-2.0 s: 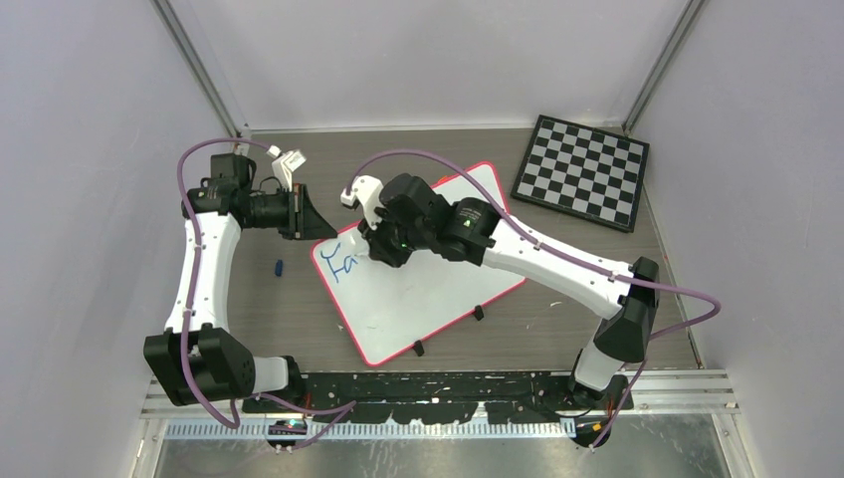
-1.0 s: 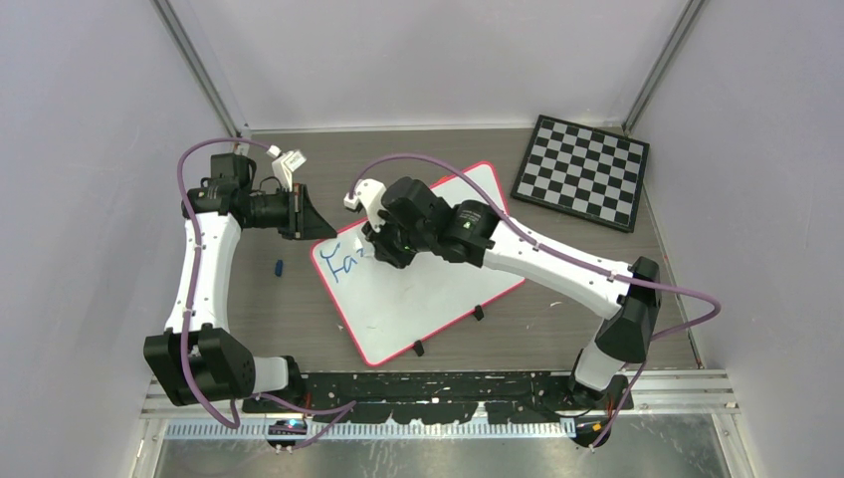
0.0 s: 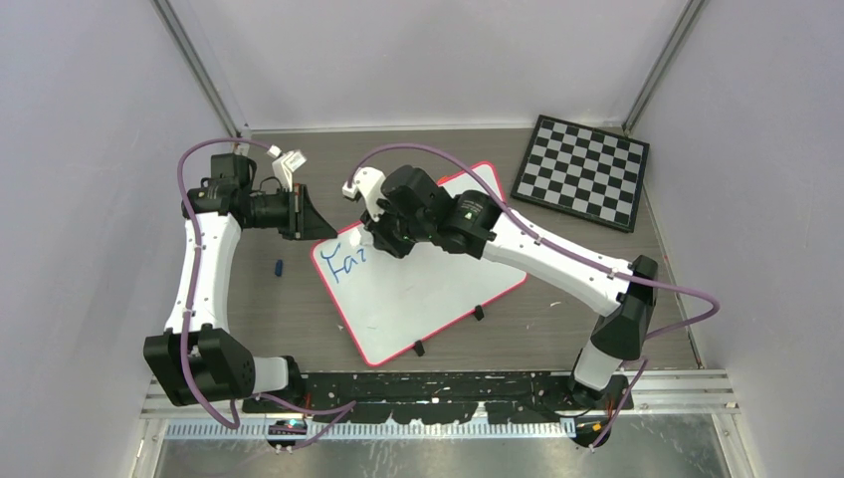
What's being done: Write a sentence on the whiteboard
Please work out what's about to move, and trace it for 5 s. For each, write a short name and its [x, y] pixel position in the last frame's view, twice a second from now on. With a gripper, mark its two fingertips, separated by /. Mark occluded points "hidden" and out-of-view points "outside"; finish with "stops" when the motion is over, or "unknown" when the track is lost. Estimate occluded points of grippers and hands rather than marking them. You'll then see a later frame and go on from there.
white marker pen: [380, 243] [381, 248] [390, 251] [388, 249] [389, 245] [394, 239] [388, 237] [392, 244] [395, 245] [398, 226] [397, 239]
robot's right gripper: [378, 244]/[380, 240] [377, 252]/[379, 248] [388, 253]/[390, 249] [384, 251]/[386, 248] [389, 243]/[391, 239] [391, 239]/[393, 235] [385, 235]/[387, 232] [390, 251]/[392, 247] [394, 246]/[396, 243] [393, 225]/[396, 222] [394, 240]/[397, 237]

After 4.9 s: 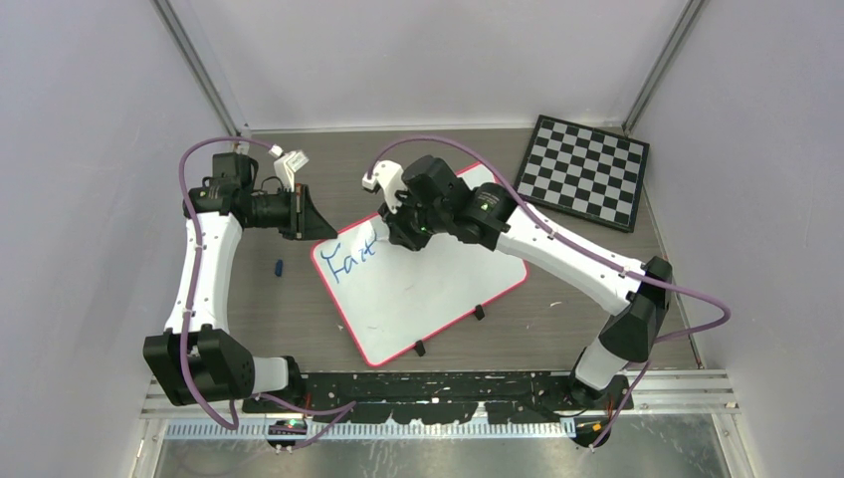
white marker pen: [397, 238] [398, 249] [401, 232] [404, 247] [407, 245] [428, 218] [414, 226] [417, 223] [416, 230] [416, 237] [421, 227]
robot's right gripper: [394, 238]/[397, 234] [396, 252]/[398, 249] [398, 231]/[401, 228] [401, 249]/[403, 245] [403, 246]/[405, 242] [428, 221]/[431, 218] [414, 228]/[417, 225] [415, 225]/[417, 222] [412, 227]/[414, 224] [412, 240]/[414, 237] [420, 225]/[422, 221]

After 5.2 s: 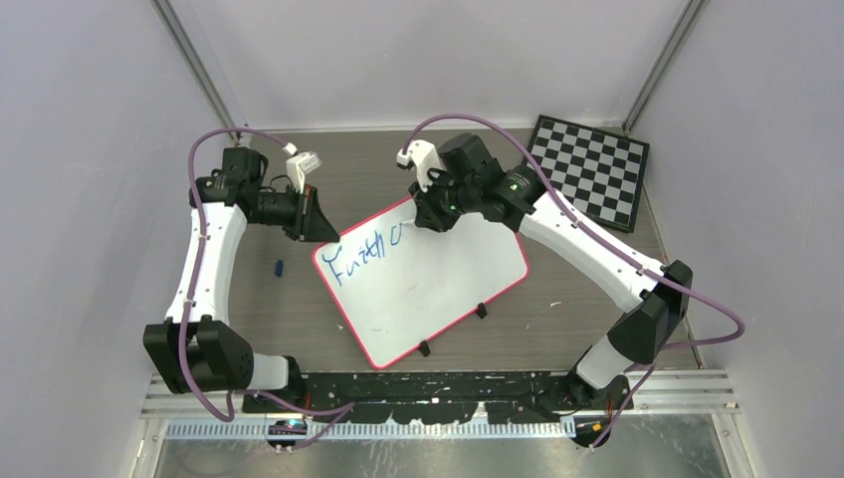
white marker pen: [421, 221] [426, 235] [415, 251] [427, 245] [436, 243] [438, 242] [439, 236] [439, 234] [441, 236] [444, 237] [448, 238]
robot's left gripper: [339, 236]/[341, 237] [342, 239]/[343, 240] [345, 240]/[346, 241] [356, 227]/[365, 231] [381, 227]/[381, 227] [391, 233]/[392, 233] stops
robot's right gripper: [419, 221]/[422, 218] [423, 237]/[425, 234] [412, 252]/[414, 249] [425, 242]/[427, 239] [436, 246]/[438, 243] [437, 246]/[438, 243] [436, 238]/[438, 235] [434, 232]/[437, 229] [438, 233]/[440, 230] [442, 238]/[444, 235] [446, 242]/[449, 240]

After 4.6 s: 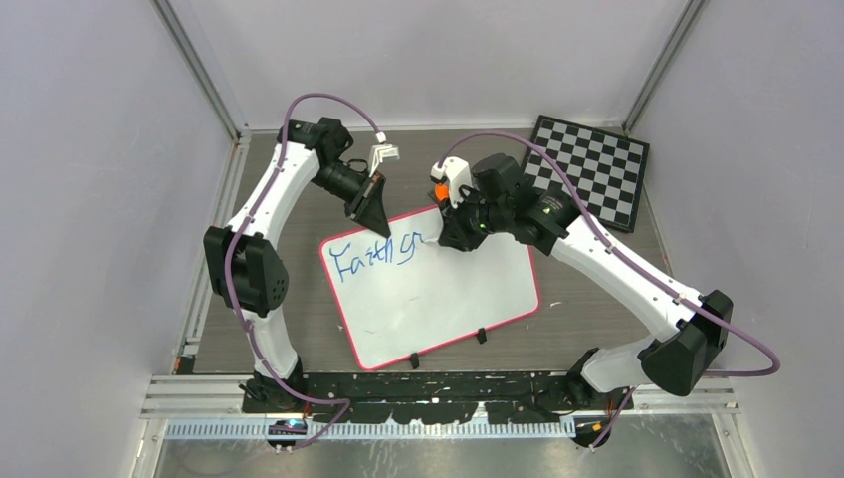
white marker pen: [444, 238] [450, 238] [452, 229] [454, 239] [459, 243] [459, 236] [455, 230] [462, 227] [462, 236] [464, 226] [459, 221]
robot's right gripper: [443, 240]/[445, 237] [449, 239]/[451, 236] [451, 229]/[454, 226] [450, 241]/[453, 239] [458, 245]/[460, 242] [458, 237]/[461, 235] [453, 231]/[455, 228] [460, 227]/[463, 225] [459, 235]/[462, 232] [464, 231]/[467, 229] [456, 221]/[459, 219]

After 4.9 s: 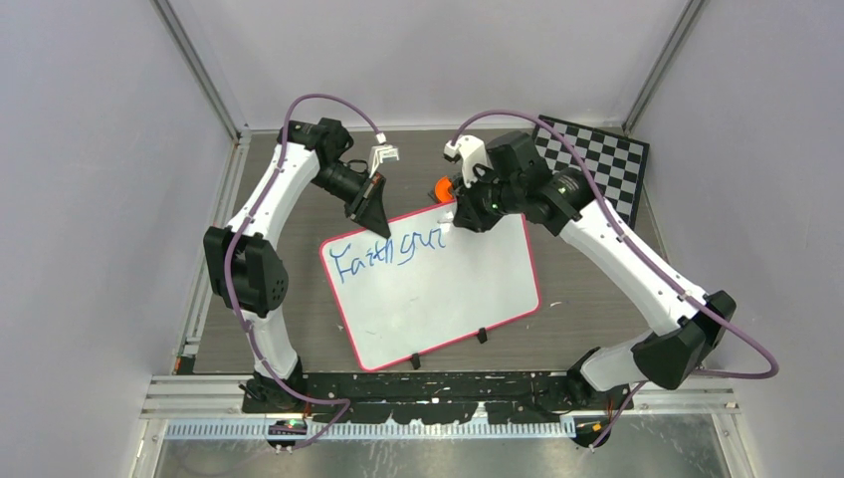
white marker pen: [459, 221] [463, 226] [464, 229] [465, 231] [465, 232] [469, 236] [474, 215] [475, 221] [477, 233] [483, 234] [484, 228]
robot's right gripper: [457, 221]/[460, 219] [456, 223]/[459, 220] [469, 231]/[472, 229] [468, 228]/[471, 225] [463, 230]/[465, 227] [467, 237]/[470, 235] [473, 214]/[476, 211] [472, 221]/[475, 218] [474, 235]/[477, 233] [480, 237]/[482, 234] [483, 229]/[486, 227]

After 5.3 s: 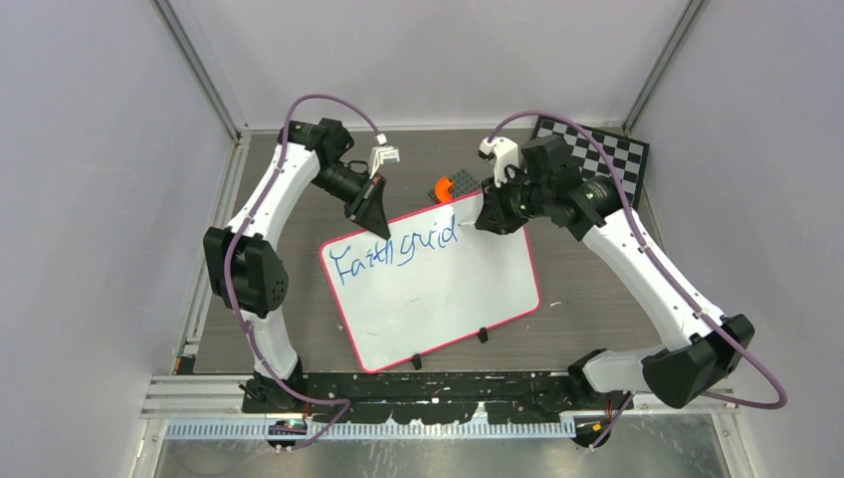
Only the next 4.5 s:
white marker pen: [480, 223] [479, 224] [488, 222] [486, 226] [483, 231] [482, 234] [491, 226] [497, 217] stops
robot's right gripper: [479, 224]/[482, 222] [478, 225]/[481, 223] [487, 224]/[489, 222] [485, 220]/[488, 218] [475, 224]/[478, 222] [479, 235]/[482, 233] [489, 229]/[492, 226] [497, 219]/[500, 216] [496, 215]/[499, 213] [489, 218]/[492, 216]

